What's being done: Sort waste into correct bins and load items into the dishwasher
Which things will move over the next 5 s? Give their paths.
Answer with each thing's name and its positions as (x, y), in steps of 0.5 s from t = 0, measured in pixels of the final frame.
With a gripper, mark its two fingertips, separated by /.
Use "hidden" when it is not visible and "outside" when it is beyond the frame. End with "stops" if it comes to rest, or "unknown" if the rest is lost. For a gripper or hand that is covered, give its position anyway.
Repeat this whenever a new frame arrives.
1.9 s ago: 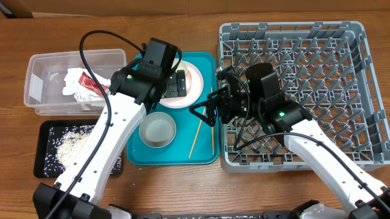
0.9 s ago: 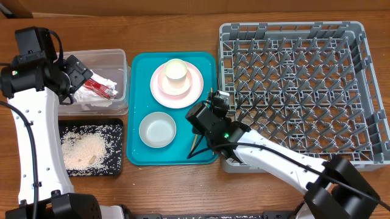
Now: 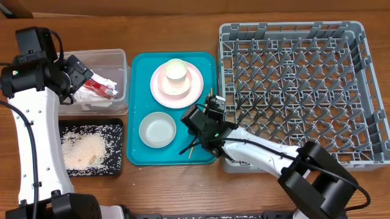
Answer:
wooden chopstick: (200, 125) (200, 125) (198, 125) (198, 124) (201, 121) (216, 106) (230, 91) (243, 87) (250, 88) (252, 88) (252, 92)
robot's right gripper: (200, 121)/(206, 122) (199, 123)/(205, 125) (200, 122)/(203, 123) (200, 121)/(200, 121) (200, 118)/(200, 118) (202, 109)/(202, 109) (231, 85)/(232, 85) (244, 82)/(244, 82) (252, 84)/(252, 84) stops

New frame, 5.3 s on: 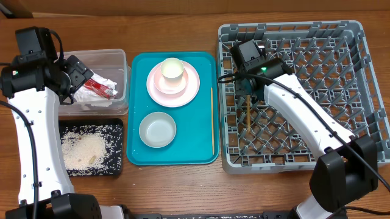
wooden chopstick: (248, 98) (241, 103) stops
wooden chopstick: (212, 121) (212, 121) (212, 121) (212, 121) (212, 121) (212, 121) (211, 121) (203, 121) (199, 121) (200, 121) (204, 120)
robot's right gripper: (251, 85)/(255, 85) (236, 89)/(241, 89) (207, 100)/(216, 100) (197, 106)/(209, 105) (198, 114)/(211, 114) (198, 116)/(213, 116) (199, 117)/(214, 118) (193, 120)/(206, 120) (196, 119)/(205, 119) (201, 119)/(204, 119) (204, 119)/(204, 119)

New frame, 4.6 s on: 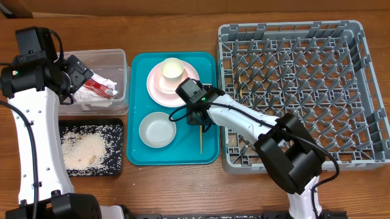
wooden chopstick: (200, 120) (205, 120) (227, 97) (252, 96) (251, 101) (251, 105) stops
robot's right gripper: (201, 118)/(202, 118) (208, 118)/(208, 118) (229, 94)/(230, 94) (253, 91)/(253, 91) (251, 93)/(255, 93) (227, 97)/(232, 97) (161, 126)/(167, 122) (141, 145)/(148, 137) (148, 151)/(154, 143) (150, 153)/(157, 145) (156, 151)/(161, 145)

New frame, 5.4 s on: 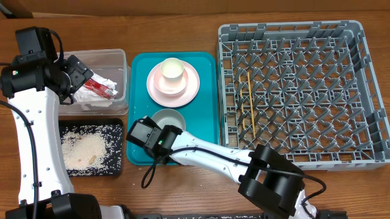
grey bowl: (168, 126) (173, 126) (179, 125) (181, 125) (181, 125) (181, 125) (185, 128) (183, 130) (185, 109) (217, 91) (242, 93)
robot's right gripper: (166, 146)/(169, 142) (176, 145)/(179, 141) (168, 145)/(175, 137) (169, 145)/(176, 137) (170, 147)/(178, 139) (171, 146)/(177, 140) (175, 145)/(176, 143) (175, 147)/(175, 147) (173, 116)/(173, 116) (214, 90)/(214, 90) (247, 87)/(247, 87)

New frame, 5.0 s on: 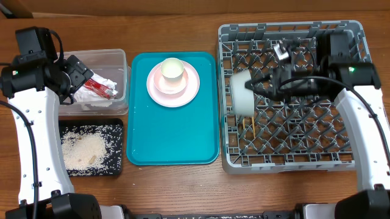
grey bowl: (242, 93) (243, 112) (243, 127) (243, 134) (242, 135) (241, 137) (241, 139) (241, 139) (251, 141) stops
robot's right gripper: (247, 87)/(247, 87) (254, 111)/(254, 111) (252, 120)/(252, 120) (251, 128)/(251, 128) (257, 126)/(258, 126) (277, 117)/(278, 118) (250, 123)/(250, 123) (236, 138)/(236, 138) (256, 139)/(256, 139) (242, 108)/(244, 108) (201, 49)/(208, 47)

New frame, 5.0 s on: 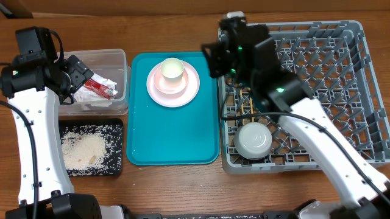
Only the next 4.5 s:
pink plate: (173, 83) (173, 83) (173, 83) (173, 83) (173, 83) (173, 83) (174, 84) (176, 90) (176, 99) (174, 109)
small pink dish: (171, 79) (171, 79) (171, 79) (171, 79) (171, 79) (171, 79) (171, 80) (174, 86) (174, 95) (172, 106)
cream cup: (172, 71) (172, 71) (172, 71) (172, 71) (172, 71) (172, 71) (173, 72) (175, 77) (176, 87) (175, 97)
robot's right gripper: (201, 49)/(208, 47) (174, 62)/(188, 54) (170, 69)/(186, 58) (165, 74)/(181, 62) (152, 116)/(160, 106) (160, 119)/(165, 111) (166, 114)/(171, 107) (170, 115)/(173, 110) (168, 132)/(172, 127) (163, 140)/(167, 133)

